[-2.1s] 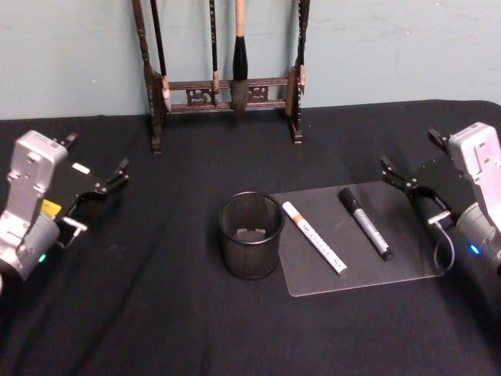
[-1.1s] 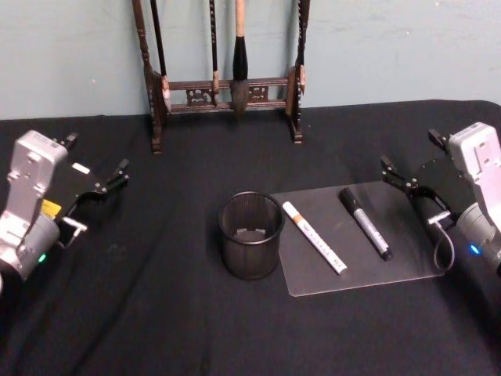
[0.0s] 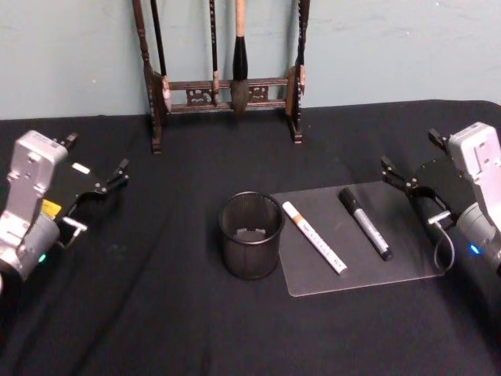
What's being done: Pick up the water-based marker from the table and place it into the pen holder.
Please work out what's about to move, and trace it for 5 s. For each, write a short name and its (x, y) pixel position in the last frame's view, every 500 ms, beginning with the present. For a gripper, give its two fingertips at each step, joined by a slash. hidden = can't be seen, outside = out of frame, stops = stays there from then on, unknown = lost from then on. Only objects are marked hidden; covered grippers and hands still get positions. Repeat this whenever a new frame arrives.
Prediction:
robot's right gripper: (387, 164)/(432, 138) (385, 165)/(429, 140) (366, 171)/(408, 148) (352, 175)/(392, 152) (343, 183)/(381, 161) (339, 196)/(376, 174) (339, 206)/(376, 185) (338, 212)/(375, 192) (337, 215)/(373, 195) stops

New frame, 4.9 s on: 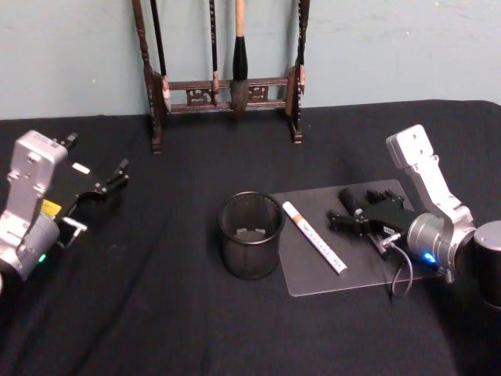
black-capped marker: (366, 224) (366, 224) (365, 223) (365, 222) (365, 206) (356, 159) (302, 151) (265, 163) (251, 172) (245, 177) (241, 183)
robot's right gripper: (335, 218)/(371, 198) (335, 218)/(371, 198) (341, 214)/(364, 201) (349, 210)/(358, 205) (348, 194)/(357, 189) (336, 143)/(346, 136) (277, 134)/(286, 125) (243, 150)/(251, 141) (232, 155)/(240, 147) (222, 159)/(230, 151) (221, 170)/(228, 162)

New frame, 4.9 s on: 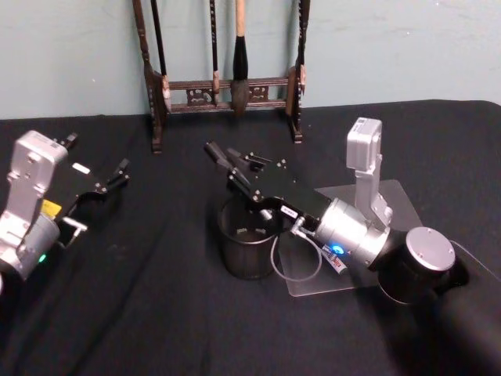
black-capped marker: (240, 182) (242, 186) (242, 230) (243, 222) stops
robot's right gripper: (220, 168)/(228, 160) (222, 171)/(229, 163) (215, 176)/(232, 158) (210, 184)/(239, 152) (226, 177)/(256, 146) (276, 171)/(310, 143) (304, 199)/(338, 171) (298, 227)/(329, 196) (293, 238)/(323, 208) (288, 241)/(318, 212) (287, 243)/(316, 214)

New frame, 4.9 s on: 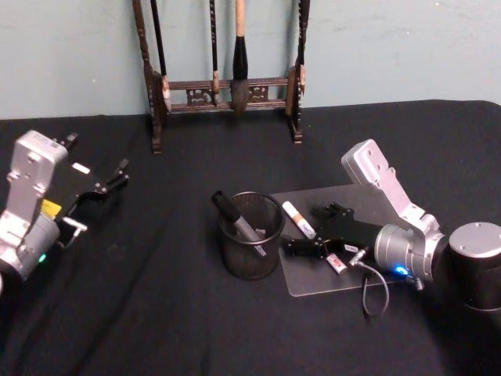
white marker with orange band: (315, 237) (315, 237) (315, 237) (315, 237) (315, 237) (315, 237) (313, 238) (313, 237) (314, 223) (310, 182) (276, 167)
robot's right gripper: (287, 243)/(316, 214) (287, 243)/(317, 215) (288, 245)/(317, 216) (288, 245)/(317, 216) (288, 245)/(317, 216) (290, 243)/(314, 218) (297, 236)/(308, 225) (301, 233)/(306, 228) (302, 217)/(308, 212) (300, 174)/(306, 169) (271, 152)/(277, 147)

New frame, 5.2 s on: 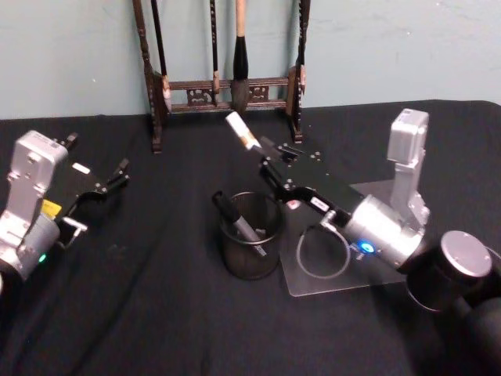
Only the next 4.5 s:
white marker with orange band: (263, 161) (241, 173) (234, 183) (237, 196) (239, 209) (242, 222) stops
robot's right gripper: (253, 153)/(259, 148) (231, 167)/(237, 161) (225, 176)/(230, 171) (225, 177)/(230, 171) (218, 180)/(233, 165) (212, 187)/(240, 159) (237, 165)/(270, 137) (309, 152)/(347, 130) (329, 176)/(369, 150) (329, 184)/(369, 157)

